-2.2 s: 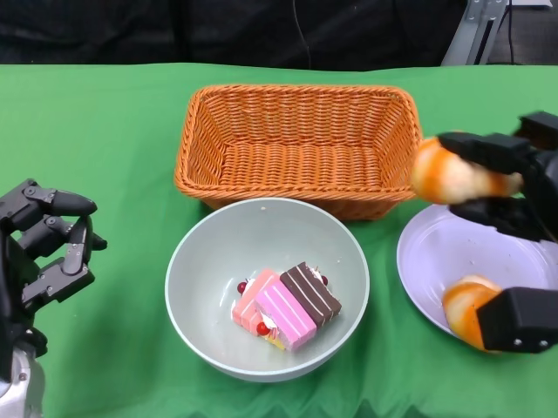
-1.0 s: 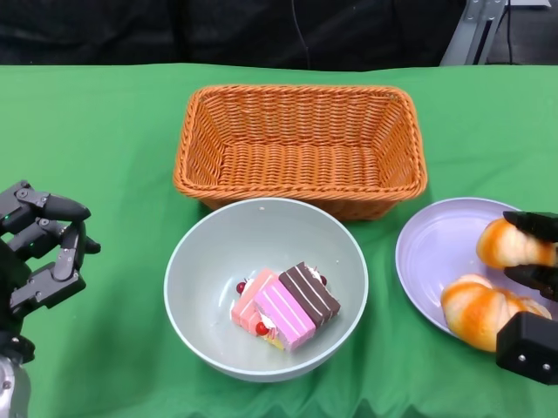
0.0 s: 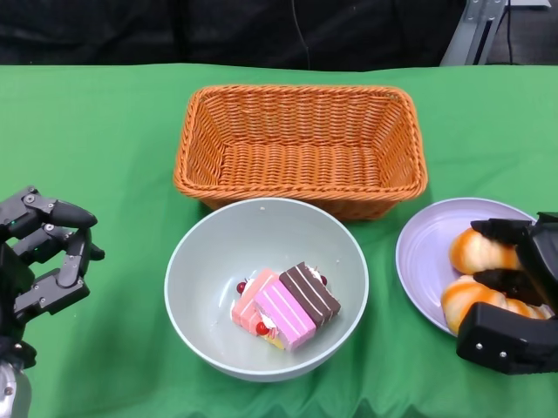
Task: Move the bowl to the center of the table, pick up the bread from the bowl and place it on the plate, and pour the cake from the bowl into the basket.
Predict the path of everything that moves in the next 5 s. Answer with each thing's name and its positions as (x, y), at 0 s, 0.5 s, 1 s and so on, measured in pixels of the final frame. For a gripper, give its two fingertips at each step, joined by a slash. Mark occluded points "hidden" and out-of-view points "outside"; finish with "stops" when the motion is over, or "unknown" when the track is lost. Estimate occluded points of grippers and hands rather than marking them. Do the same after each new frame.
croissant bread: (498, 254) (497, 248) (496, 242) (493, 239) (487, 238) (487, 239) (495, 244) (505, 256) (510, 262) stops
croissant bread: (495, 315) (495, 311) (494, 307) (491, 305) (487, 304) (485, 304) (485, 308) (487, 310) stops
left robot gripper: (85, 229)/(96, 221) (87, 230)/(98, 223) (88, 232)/(100, 224) (89, 232)/(101, 224) (90, 233)/(103, 226) (91, 235)/(104, 227) (91, 237)/(104, 229) (91, 238)/(104, 230) (91, 236)/(104, 228) (94, 238)/(106, 230) (102, 239)/(113, 231)
right robot gripper: (473, 276)/(471, 225) (474, 272)/(472, 214) (474, 269)/(473, 205) (468, 265)/(468, 201) (456, 258)/(453, 194) (446, 254)/(442, 190) (441, 257)/(436, 192) (440, 253)/(435, 189) (436, 234)/(432, 168) (454, 234)/(450, 176) (482, 244)/(475, 210)

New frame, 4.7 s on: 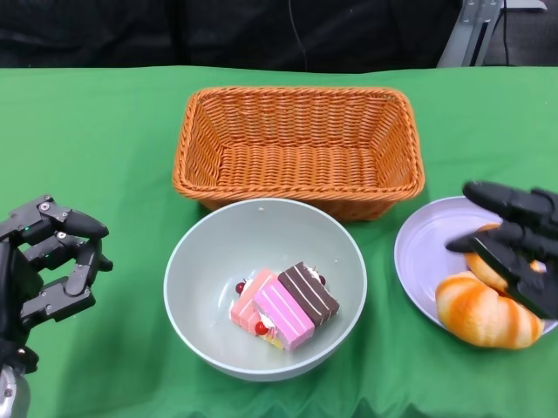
pale gray bowl: (267, 289) (267, 289) (267, 289) (267, 289) (267, 289) (267, 289) (267, 289) (267, 289) (267, 287) (267, 283) (267, 278)
salmon striped cake slice: (256, 301) (256, 301) (256, 301) (256, 301) (256, 301) (256, 301) (256, 301) (256, 301) (258, 299) (261, 295) (264, 290)
yellow striped cake slice: (281, 327) (281, 327) (281, 327) (281, 327) (281, 327) (281, 327) (281, 327) (281, 327) (281, 325) (283, 320) (284, 315)
left robot gripper: (96, 239)/(108, 232) (106, 239)/(117, 231) (180, 327)/(208, 239) (182, 353)/(222, 284) (185, 380)/(237, 329) (188, 401)/(249, 364) (193, 399)/(254, 359) (198, 397)/(259, 355) (206, 392)/(261, 352) (218, 381)/(259, 352) (230, 370)/(257, 352)
right robot gripper: (469, 240)/(464, 189) (490, 246)/(483, 224) (485, 256)/(481, 240) (481, 255)/(476, 240) (477, 255)/(470, 239) (474, 255)/(465, 239) (470, 256)/(461, 240) (466, 257)/(457, 241) (463, 260)/(454, 244) (461, 264)/(452, 248) (460, 268)/(451, 253)

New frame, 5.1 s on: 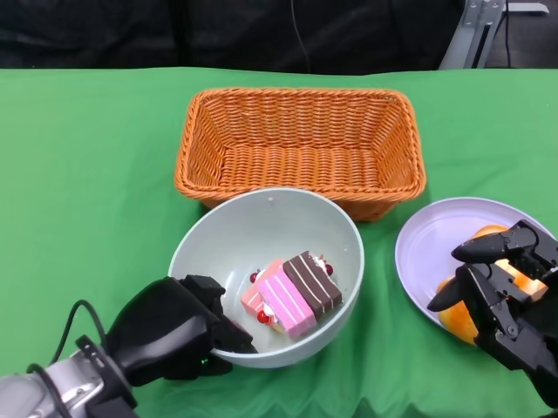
pale gray bowl: (267, 277) (286, 252) (305, 227) (323, 195) (332, 132) (342, 83) (350, 56) (354, 39) (348, 45) (336, 47) (334, 50)
pink striped cake slice: (286, 303) (300, 276) (313, 250) (324, 228) hidden hidden hidden hidden (289, 148) hidden hidden
salmon striped cake slice: (265, 289) hidden hidden hidden hidden hidden hidden hidden hidden (310, 151) (306, 139)
chocolate striped cake slice: (313, 284) (327, 255) (340, 225) (351, 202) hidden hidden hidden hidden hidden hidden hidden
yellow striped cake slice: (284, 313) hidden hidden hidden hidden hidden hidden hidden hidden (292, 156) (290, 162)
left robot gripper: (232, 368)/(256, 352) (249, 346)/(265, 307) (266, 325)/(274, 262) (284, 294)/(284, 211) (303, 226)/(293, 136) (327, 165)/(304, 73) (357, 117)/(318, 27) (364, 77)/(308, 7) (353, 50)/(289, 13) (344, 36)/(276, 22) (336, 24)/(269, 30)
right robot gripper: (459, 269)/(451, 253) (455, 272)/(447, 257) (451, 275)/(443, 260) (446, 280)/(438, 264) (433, 290)/(426, 274) (422, 298)/(417, 283) (414, 304)/(409, 290) (413, 305)/(408, 290) (412, 307)/(407, 292) (408, 311)/(404, 296) (407, 313)/(403, 300)

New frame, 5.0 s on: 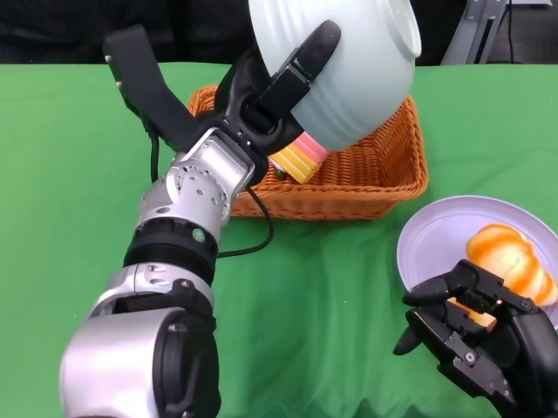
pale gray bowl: (334, 50) (342, 11) (345, 20) (325, 60) (258, 119) (215, 192) (212, 263) (207, 296) (219, 300) (235, 299) (245, 299)
left robot gripper: (336, 24)/(269, 30) (354, 21)/(285, 5) (342, 79)/(303, 11) (307, 156)/(301, 63) (241, 229)/(249, 175) (194, 303)/(207, 279) (176, 358)/(194, 351) (165, 382)/(188, 366) (178, 388)/(204, 371) (196, 391)/(224, 376) (204, 398)/(244, 371)
right robot gripper: (407, 313)/(403, 300) (405, 315)/(401, 301) (406, 312)/(401, 298) (409, 306)/(405, 292) (413, 299)/(409, 286) (419, 295)/(414, 281) (421, 293)/(417, 278) (414, 293)/(409, 278) stops

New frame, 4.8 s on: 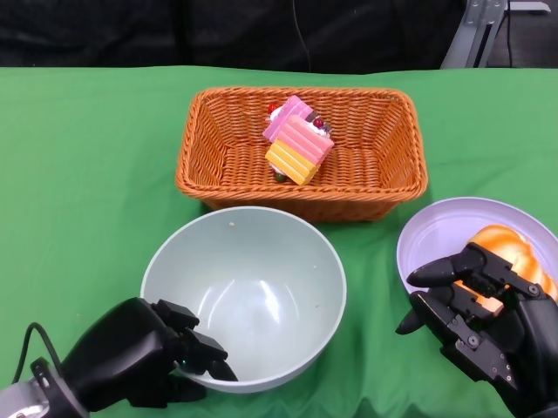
left robot gripper: (207, 393)/(236, 380) (201, 407)/(255, 359) (196, 400)/(263, 319) (195, 309)/(225, 206) (169, 235)/(183, 188) (159, 240)/(168, 230) (151, 265)/(164, 259) (181, 274)/(190, 268) (212, 286)/(218, 281) (238, 301)/(243, 298) (247, 309)/(251, 307)
right robot gripper: (412, 295)/(406, 280) (412, 297)/(406, 281) (412, 298)/(406, 283) (412, 298)/(406, 283) (413, 302)/(408, 287) (418, 309)/(414, 294) (427, 313)/(418, 300) (427, 312)/(418, 300) (408, 316)/(400, 303) (376, 326)/(369, 311) (372, 329)/(365, 317)

